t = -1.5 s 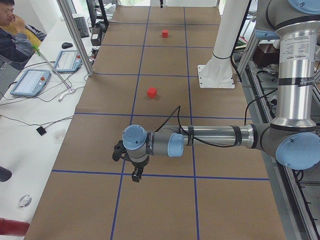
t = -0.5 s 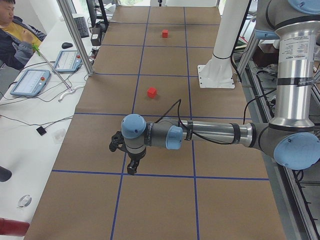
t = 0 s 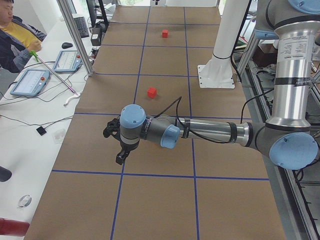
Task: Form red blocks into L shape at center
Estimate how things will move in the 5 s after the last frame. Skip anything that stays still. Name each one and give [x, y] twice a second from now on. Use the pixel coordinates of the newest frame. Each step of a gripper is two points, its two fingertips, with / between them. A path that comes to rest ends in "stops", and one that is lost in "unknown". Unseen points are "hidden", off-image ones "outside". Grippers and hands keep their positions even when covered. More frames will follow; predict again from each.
red cube: [165, 34] [165, 34] [165, 34] [165, 34] [165, 34] [165, 34] [165, 34] [165, 34] [163, 34] [161, 34] [153, 45]
robot's left gripper: [123, 162]/[134, 147] [120, 159]/[131, 144] [120, 158]/[131, 144] [118, 157]/[130, 143] stops
robot's right gripper: [156, 6]/[153, 2] [155, 6]/[152, 3] [154, 17]/[153, 13] [158, 27]/[158, 23] [162, 32]/[162, 27] [165, 34]/[165, 29] [166, 34]/[166, 29] [166, 35]/[166, 30] [166, 35]/[166, 32] [162, 35]/[161, 32] [151, 43]/[151, 40]

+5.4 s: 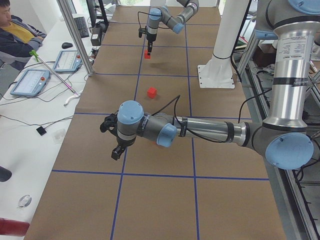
red cube: [147, 54] [151, 63] [155, 71] [156, 71] [156, 72] stops
robot's left gripper: [118, 157]/[129, 142] [118, 157]/[129, 143] [118, 158]/[129, 144] [118, 159]/[129, 144] [118, 159]/[129, 144] [118, 159]/[129, 144] [118, 159]/[129, 144] [118, 159]/[129, 144] [118, 158]/[129, 144] [112, 153]/[124, 139] [105, 144]/[117, 131]
robot's right gripper: [148, 56]/[148, 52] [150, 68]/[151, 63] [156, 73]/[157, 68] [157, 73]/[158, 69] [158, 74]/[158, 69] [159, 74]/[159, 70] [159, 74]/[159, 70] [159, 74]/[159, 70] [159, 75]/[159, 68] [155, 70]/[156, 63] [143, 48]/[144, 42]

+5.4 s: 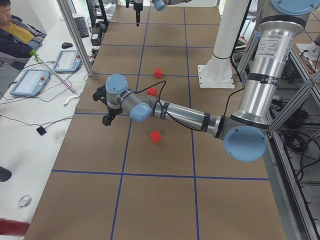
red cube: [152, 92] hidden hidden [152, 92] [152, 92] [152, 92] [152, 92] [152, 92] [151, 91] [150, 87] [148, 79]
robot's left gripper: [109, 125]/[120, 113] [118, 107]/[127, 97] [131, 96]/[138, 87] [141, 93]/[148, 84] [145, 95]/[150, 87] [148, 94]/[154, 86] [149, 95]/[154, 87] [149, 95]/[154, 88] [150, 95]/[154, 90] [149, 90]/[152, 85] [144, 78]/[146, 74]
robot's right gripper: [138, 28]/[137, 22] [144, 16]/[143, 11] [149, 15]/[148, 10] stops

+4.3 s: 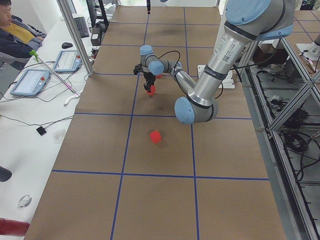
red cube: [151, 90] [149, 81] [147, 73] [147, 69] [150, 69] [153, 69] [153, 69] [153, 70] stops
robot's left gripper: [149, 92]/[153, 88] [145, 82]/[148, 78] [143, 72]/[145, 68] [149, 71]/[150, 67] [151, 70]/[152, 66] [152, 71]/[154, 67] [153, 71]/[154, 67] [152, 71]/[154, 67] stops

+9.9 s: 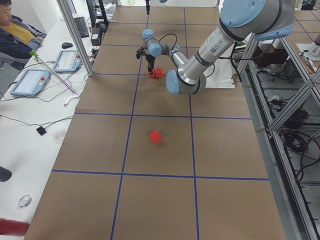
robot's left gripper: [151, 74]/[153, 70] [151, 74]/[153, 68] [147, 73]/[150, 66] [142, 89]/[147, 81] [136, 112]/[144, 104] [137, 131]/[147, 123] [141, 138]/[154, 131] [146, 136]/[159, 130] [149, 138]/[161, 131] [152, 141]/[163, 134] [154, 140]/[161, 136]
robot's right gripper: [148, 15]/[147, 10] [148, 15]/[147, 10] [148, 14]/[147, 9] [151, 8]/[150, 4] [158, 6]/[157, 2] stops

